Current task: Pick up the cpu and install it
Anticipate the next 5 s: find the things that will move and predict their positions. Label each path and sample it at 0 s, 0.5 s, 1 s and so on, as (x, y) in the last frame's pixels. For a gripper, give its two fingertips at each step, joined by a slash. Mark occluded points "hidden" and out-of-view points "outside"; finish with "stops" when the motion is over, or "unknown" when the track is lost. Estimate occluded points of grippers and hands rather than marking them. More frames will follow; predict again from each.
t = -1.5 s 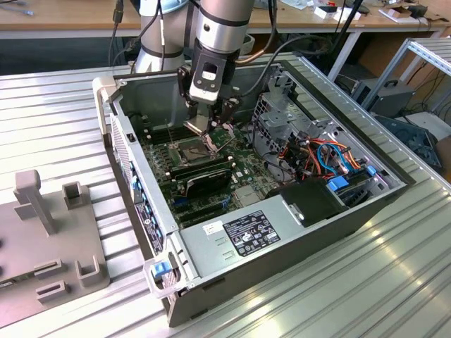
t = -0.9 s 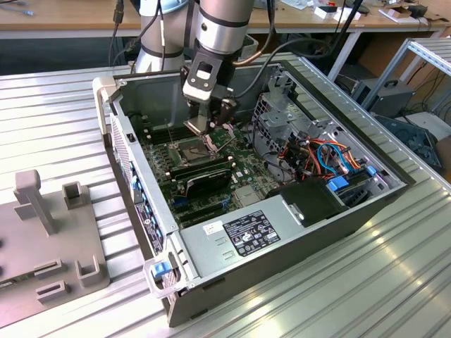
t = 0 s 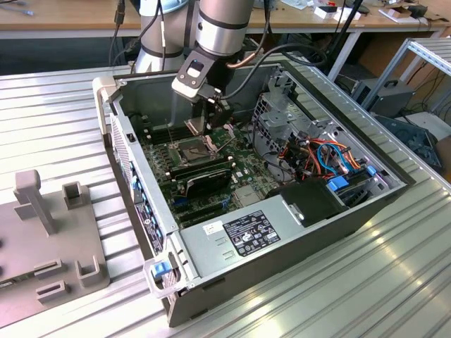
square silver CPU: (197, 126) (198, 126) (198, 126) (198, 127) (198, 127) (197, 128) (197, 132) (196, 136) (196, 138) (195, 139) (195, 141)
gripper: (207, 132)/(197, 118) (206, 133)/(198, 118) (207, 133)/(198, 118) (207, 133)/(199, 119) (207, 134)/(199, 119) (206, 136)/(198, 121) (206, 139)/(197, 124) (205, 142)/(197, 128) (205, 144)/(196, 129) (204, 146)/(196, 131) (204, 147)/(195, 133)

